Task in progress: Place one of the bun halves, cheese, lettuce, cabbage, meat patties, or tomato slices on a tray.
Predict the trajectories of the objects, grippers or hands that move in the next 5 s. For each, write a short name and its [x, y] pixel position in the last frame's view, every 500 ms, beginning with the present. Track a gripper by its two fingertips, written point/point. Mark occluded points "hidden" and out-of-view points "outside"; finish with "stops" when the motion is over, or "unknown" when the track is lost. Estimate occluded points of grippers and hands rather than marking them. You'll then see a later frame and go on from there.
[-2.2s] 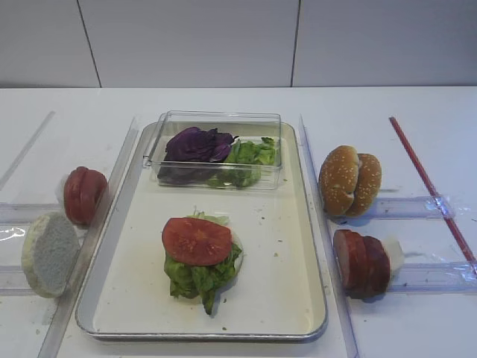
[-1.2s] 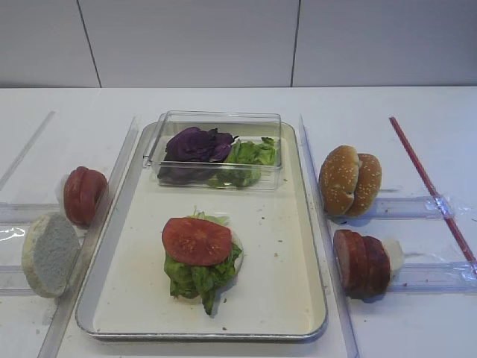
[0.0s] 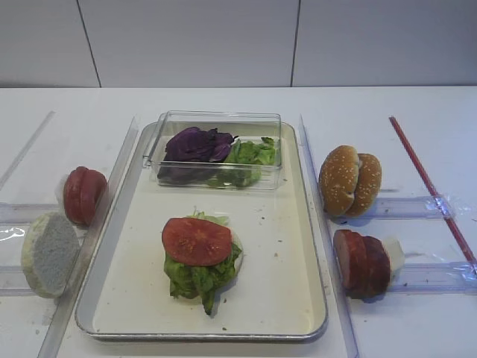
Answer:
robot's right gripper: outside [474, 238]/outside [396, 239]/[442, 247] [365, 249]/[408, 255] [332, 246]/[372, 250] [320, 247]/[357, 250] [312, 240]/[348, 243] [316, 250]/[353, 252] [311, 250]/[346, 253] [327, 254]/[351, 255] [340, 255]/[349, 256]

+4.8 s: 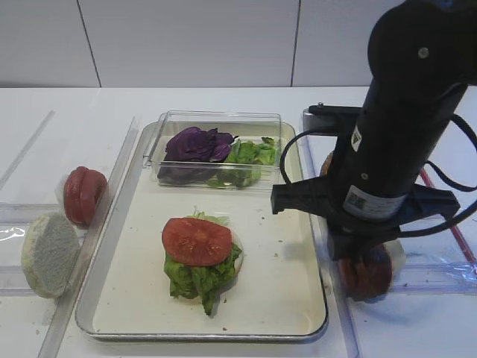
round pink meat slice: [351, 262] [352, 256] [353, 250] [352, 232] [319, 202] [266, 201] [234, 211] [202, 221] [185, 229] [190, 232] [194, 233]
robot's right gripper: [336, 255]/[350, 255] [343, 256]/[351, 256] [355, 247]/[363, 247] [351, 221]/[360, 221] [330, 201]/[339, 202] [240, 200]/[248, 200] [188, 217]/[196, 218] [188, 191]/[194, 195] [191, 220]/[197, 223] [200, 220]/[205, 223] [205, 222]/[212, 225]

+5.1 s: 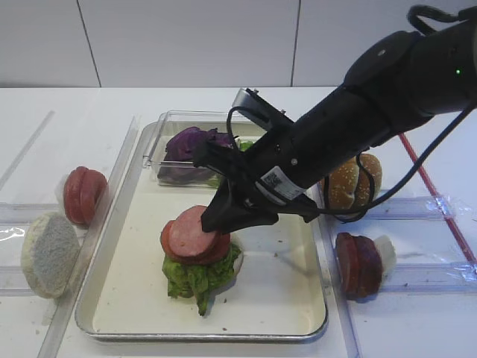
robot's right gripper: [205, 222]/[214, 226] [210, 225]/[221, 229] [207, 224]/[226, 231] [222, 226]/[253, 234] [252, 207]/[286, 212] [302, 163]/[340, 162] [339, 130]/[379, 128] [446, 95]/outside outside [437, 123]/outside outside

